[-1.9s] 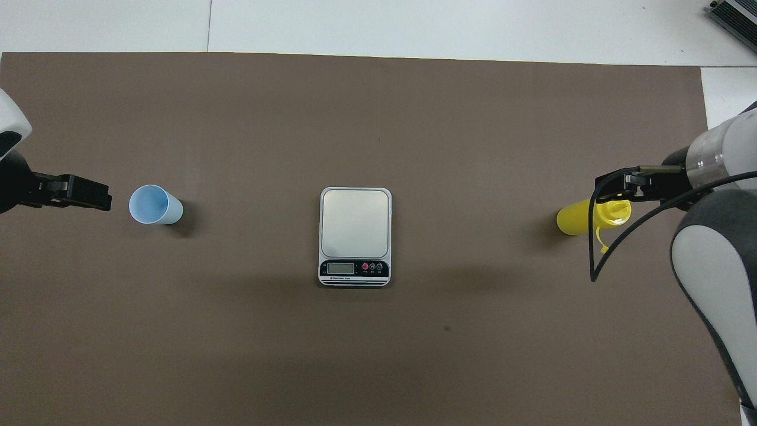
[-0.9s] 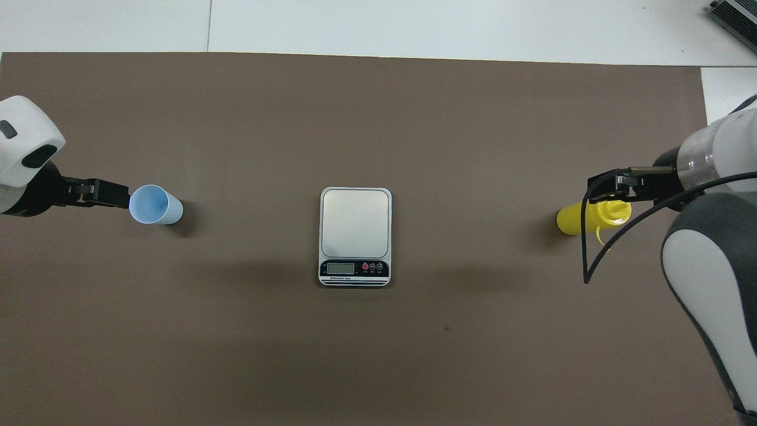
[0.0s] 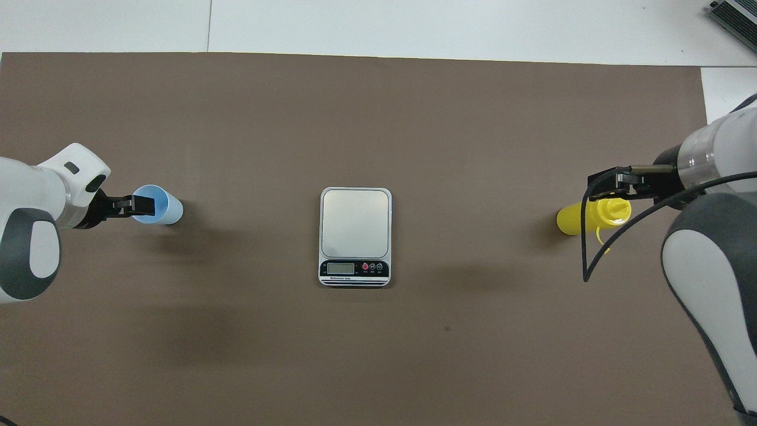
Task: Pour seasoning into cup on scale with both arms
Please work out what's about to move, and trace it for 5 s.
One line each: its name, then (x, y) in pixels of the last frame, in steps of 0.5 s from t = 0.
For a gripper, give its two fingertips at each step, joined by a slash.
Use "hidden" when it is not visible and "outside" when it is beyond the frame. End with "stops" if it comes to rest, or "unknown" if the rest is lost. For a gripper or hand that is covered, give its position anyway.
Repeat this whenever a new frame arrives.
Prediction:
blue cup: (156, 206) (156, 206) (154, 204) (163, 186) (233, 182) (313, 198) (346, 210) stops
robot's left gripper: (147, 208)/(102, 213) (156, 208)/(113, 215) (145, 212)/(137, 214) (133, 187)/(132, 187) (221, 179)/(219, 180) (316, 205)/(315, 205) (333, 213)/(332, 213) (337, 213)/(332, 214) (332, 192)/(292, 201) (242, 176)/(191, 183) (153, 193)/(94, 192)
robot's right gripper: (654, 198)/(594, 194) (654, 198)/(594, 194) (657, 198)/(597, 193) (660, 198)/(599, 193) (660, 198)/(599, 193) (660, 198)/(599, 193) (659, 198)/(599, 193) (659, 198)/(599, 193) (661, 198)/(601, 192) (697, 190)/(638, 171) (687, 178)/(645, 144)

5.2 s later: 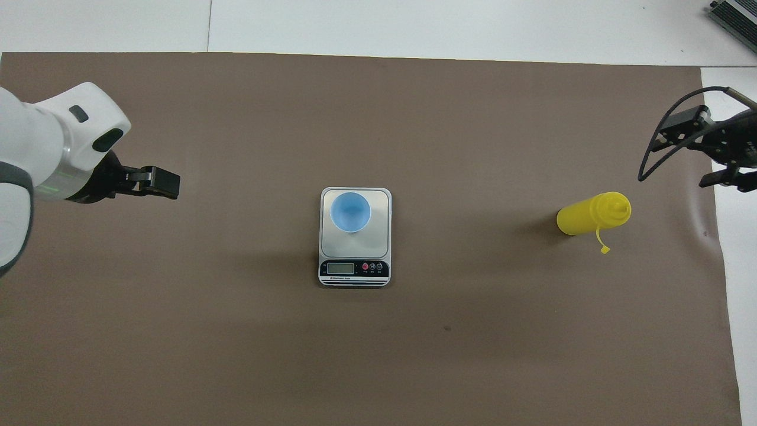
yellow squeeze bottle: (593, 215) (593, 215) (593, 215) (593, 215) (592, 214) (563, 184) (521, 175) hidden hidden (441, 178) (445, 174)
robot's left gripper: (127, 193)/(66, 194) (120, 193)/(58, 194) (108, 203)/(44, 204) (109, 204)/(45, 205) (111, 204)/(47, 205) (113, 204)/(50, 205) (111, 204)/(48, 205) (107, 207)/(44, 208) (109, 201)/(45, 202) (104, 201)/(39, 202) (102, 201)/(37, 202)
robot's right gripper: (666, 181)/(630, 145) (640, 207)/(616, 168) (609, 227)/(591, 188) (596, 236)/(582, 195) (588, 228)/(579, 202) (562, 199)/(554, 176) (509, 190)/(500, 167) (477, 198)/(464, 177) (452, 192)/(439, 171) (450, 188)/(436, 168) (444, 182)/(432, 159)

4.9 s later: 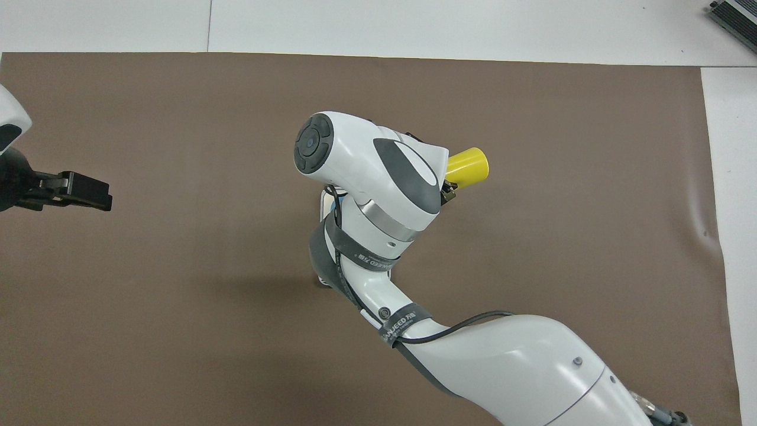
yellow squeeze bottle: (447, 175) (435, 167) (434, 165) (430, 171) (430, 173) (436, 167) (422, 168) (426, 168) (498, 154) (523, 144) (569, 154)
robot's right gripper: (447, 184)/(435, 162) (439, 178)/(428, 156) (436, 180)/(425, 159) (431, 186)/(420, 166) (441, 182)/(429, 161) (437, 178)/(424, 157) (428, 181)/(413, 159) (431, 180)/(417, 159) (483, 176)/(475, 148) (539, 164)/(537, 136) (569, 182)/(569, 155)

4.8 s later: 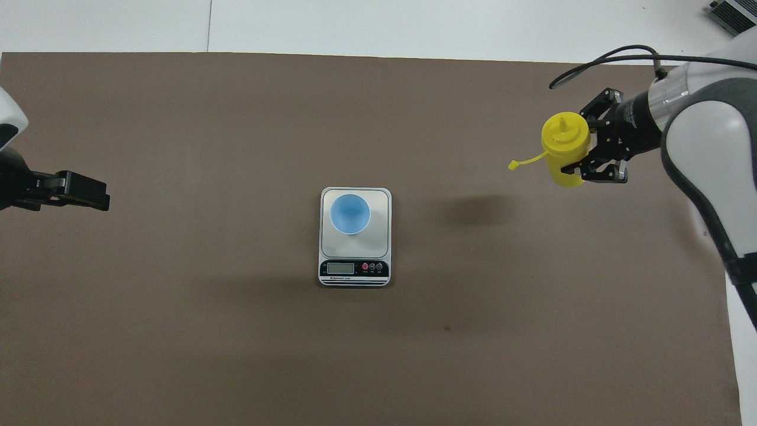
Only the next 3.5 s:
yellow squeeze bottle: (565, 148) (577, 168) (552, 213) (548, 227) (552, 226) stops
robot's right gripper: (563, 168)/(563, 141) (561, 209)/(561, 182) (544, 229)/(545, 204) (543, 242)/(545, 206) (566, 240)/(565, 194) (620, 229)/(605, 182) (619, 229)/(579, 198) (616, 221)/(558, 208)

